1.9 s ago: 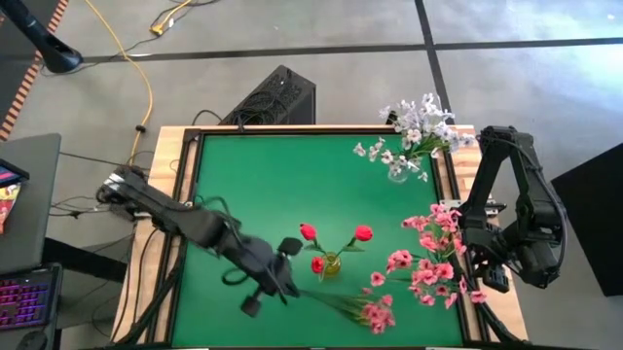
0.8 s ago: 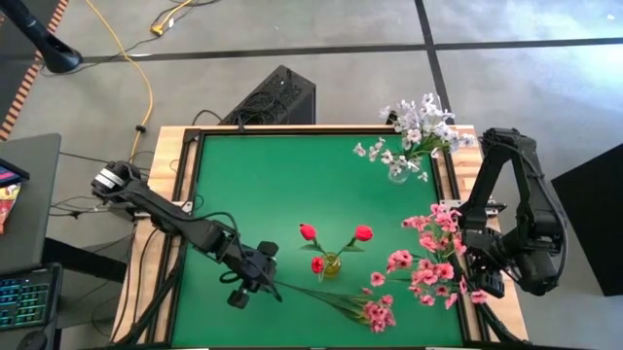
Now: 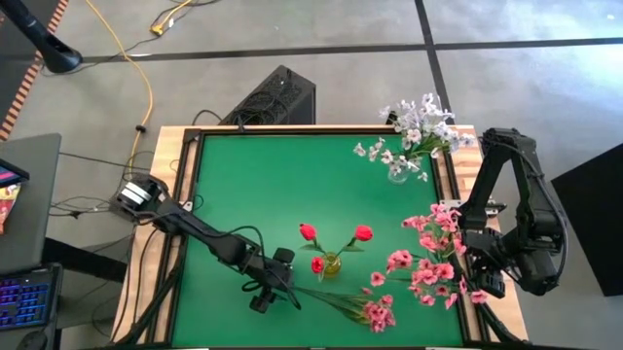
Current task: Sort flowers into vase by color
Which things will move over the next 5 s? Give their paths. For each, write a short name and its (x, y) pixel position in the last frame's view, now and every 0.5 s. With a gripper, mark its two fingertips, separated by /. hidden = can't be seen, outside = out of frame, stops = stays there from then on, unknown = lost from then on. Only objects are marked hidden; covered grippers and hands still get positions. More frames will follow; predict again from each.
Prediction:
pink flower bunch with green stems: (354, 308) (354, 308) (354, 308) (354, 308) (354, 310) (354, 315) (342, 298) (317, 250) (328, 191) (338, 130) (312, 98)
robot's left gripper: (292, 285)/(286, 299) (296, 283)/(290, 297) (305, 286)/(300, 300) (306, 283)/(302, 297) (303, 287)/(299, 299) (300, 294)/(300, 294) (277, 276)/(277, 276) (246, 235)/(246, 235) (271, 173)/(271, 174) (289, 148)/(289, 148) (305, 146)/(305, 146)
robot's right gripper: (472, 281)/(474, 269) (472, 281)/(474, 269) (472, 281)/(474, 270) (472, 281)/(474, 270) (472, 281)/(474, 269) (472, 282)/(474, 270) (476, 282)/(478, 270) (476, 281)/(478, 270) (475, 270)/(480, 262) (458, 247)/(463, 243) (429, 223)/(432, 219)

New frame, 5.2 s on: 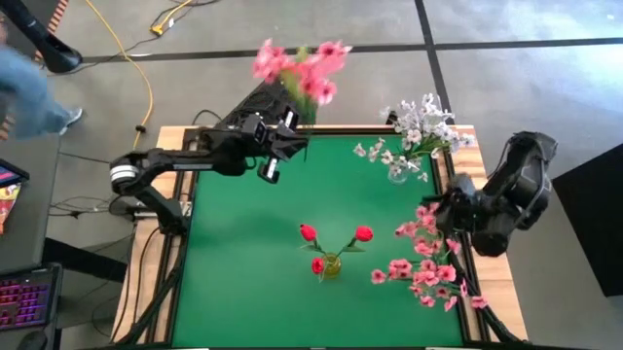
pink flower bunch with green stems: (301, 86) (390, 107) (416, 106) (445, 119) (436, 114) (445, 110) (433, 127) (435, 137) (437, 148) (442, 172) (451, 212)
robot's left gripper: (306, 141)/(306, 141) (347, 163)/(347, 163) (368, 162)/(368, 162) (371, 168)/(371, 168) (370, 169)/(370, 169) (367, 154)/(366, 165) (353, 153)/(350, 165) (348, 159)/(345, 171) (344, 166)/(341, 177) (341, 185)/(338, 196) (341, 189)/(337, 200)
robot's right gripper: (421, 204)/(423, 199) (422, 154)/(426, 148) (404, 169)/(407, 146) (367, 175)/(372, 151) (370, 162)/(373, 150) (386, 157)/(387, 156) (424, 184)/(424, 183) (440, 196)/(440, 196) (450, 198)/(450, 198) (453, 231)/(453, 230) (451, 250)/(451, 249)

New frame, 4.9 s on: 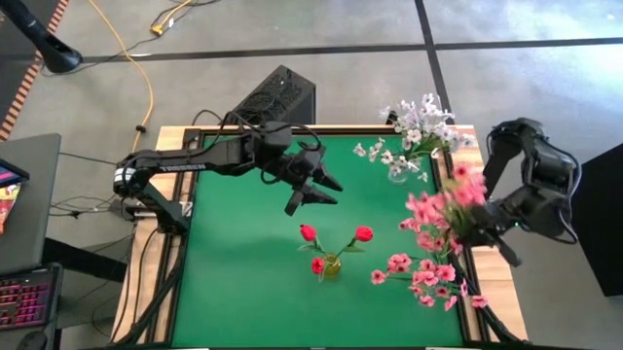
pink flower bunch with green stems: (451, 210) (452, 221) (451, 236) (445, 247) (446, 246) (448, 245) (452, 246) (457, 248) (452, 249) (455, 266) (452, 262)
spreading pink blossom spray: (429, 262) (429, 262) (427, 265) (426, 265) (433, 262) (437, 266) (440, 269) (442, 272) (441, 275) (458, 293) (458, 292)
robot's left gripper: (341, 191)/(337, 202) (341, 189)/(338, 200) (341, 189)/(338, 200) (340, 190)/(337, 200) (341, 190)/(337, 200) (341, 187)/(338, 197) (342, 185)/(339, 196) (337, 177)/(335, 189) (313, 169)/(312, 181) (287, 165)/(287, 177) (279, 168)/(279, 180)
robot's right gripper: (454, 251)/(453, 250) (446, 259)/(446, 259) (440, 266)/(440, 265) (435, 274)/(434, 273) (441, 279)/(440, 276) (444, 279)/(443, 269) (464, 285)/(459, 270) (469, 257)/(467, 245) (431, 225)/(431, 225) (413, 201)/(413, 201) (411, 192)/(411, 192)

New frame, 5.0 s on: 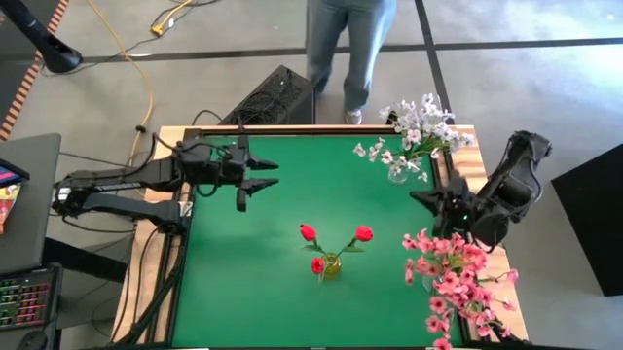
robot's left gripper: (279, 168)/(279, 180) (280, 171)/(279, 184) (278, 176)/(277, 188) (269, 183)/(269, 194) (265, 192)/(264, 199) (257, 197)/(257, 199) (248, 191)/(248, 191) stops
robot's right gripper: (411, 192)/(411, 192) (390, 201)/(390, 200) (379, 200)/(379, 200) (380, 203)/(380, 202) (382, 208)/(382, 208) (387, 206)/(387, 206) (391, 199)/(391, 198) stops

